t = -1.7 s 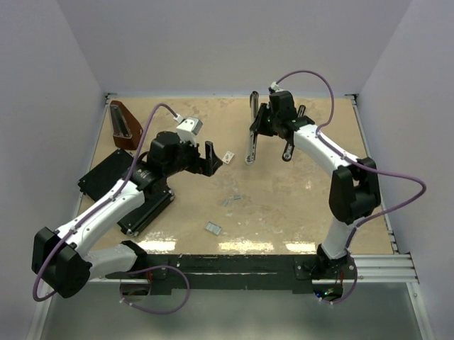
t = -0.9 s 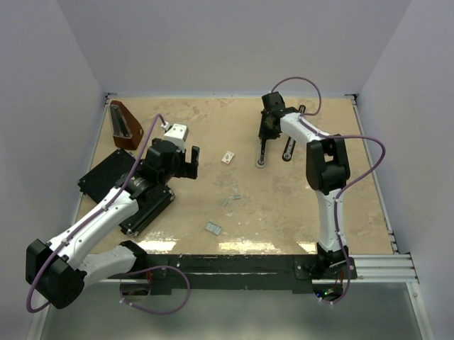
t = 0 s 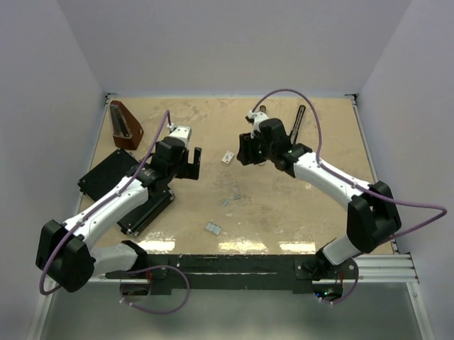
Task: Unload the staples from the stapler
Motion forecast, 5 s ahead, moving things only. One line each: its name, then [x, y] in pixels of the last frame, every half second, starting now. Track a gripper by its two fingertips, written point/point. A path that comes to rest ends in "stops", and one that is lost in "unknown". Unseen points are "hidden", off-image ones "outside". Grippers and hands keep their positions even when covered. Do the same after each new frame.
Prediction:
small grey staple tray: [214, 228] [214, 228] hidden hidden hidden hidden hidden hidden hidden [220, 217] [220, 217]
robot's left gripper: [172, 163]/[197, 167] [169, 167]/[191, 165] [165, 166]/[187, 163] [160, 166]/[183, 163] [158, 166]/[182, 162] [158, 166]/[182, 162] [158, 166]/[182, 163] [158, 166]/[182, 163] [158, 164]/[182, 161] [159, 161]/[182, 158] [159, 160]/[182, 157]
robot's right gripper: [238, 157]/[248, 154] [233, 193]/[242, 188] [223, 227]/[225, 224] [207, 244]/[209, 242] [209, 239]/[210, 237] [212, 233]/[214, 232] [212, 229]/[213, 228] [214, 224]/[215, 223] [209, 224]/[212, 223] [219, 186]/[228, 183] [229, 188]/[246, 183]

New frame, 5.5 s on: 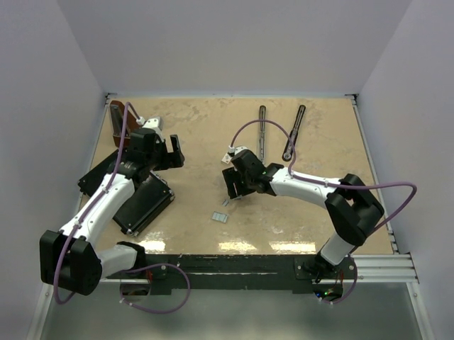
robot's right gripper: [230, 193]/[245, 188] [232, 198]/[246, 193] [231, 198]/[244, 194] [226, 193]/[239, 188] [229, 196]/[242, 192] [230, 199]/[240, 196] [231, 199]/[240, 197] [233, 199]/[239, 197] [234, 199]/[240, 197] [238, 199]/[243, 198] [235, 191]/[240, 188]

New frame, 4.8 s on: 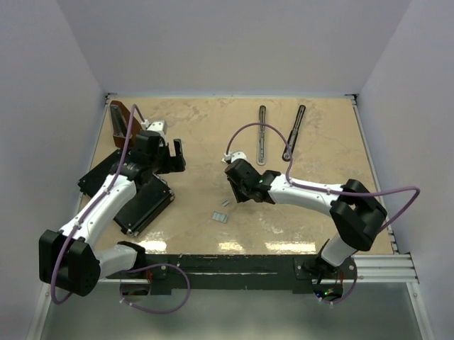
robot's left gripper: [161, 164]/[185, 163] [163, 170]/[186, 168] [161, 170]/[184, 168] [144, 171]/[168, 165] [127, 168]/[152, 158] stops
robot's right gripper: [238, 195]/[243, 192] [222, 203]/[226, 199] [217, 216]/[220, 211] [216, 216]/[218, 211] [215, 217]/[217, 212] [215, 217]/[217, 212] [216, 218]/[217, 213] [216, 218]/[219, 211] [217, 217]/[220, 209] [222, 207]/[226, 201] [222, 211]/[226, 205]

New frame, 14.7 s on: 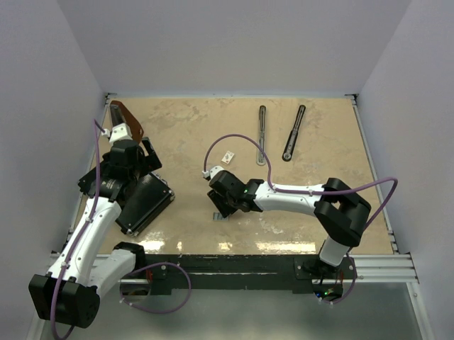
robot's right gripper: [221, 210]/[230, 204] [221, 212]/[229, 205] [220, 212]/[228, 205] [218, 212]/[226, 205] [217, 211]/[225, 205] [222, 201]/[230, 197] [222, 204]/[229, 199] [223, 203]/[228, 199] [225, 205]/[228, 201] [238, 181]/[248, 175] [252, 177]/[260, 178]

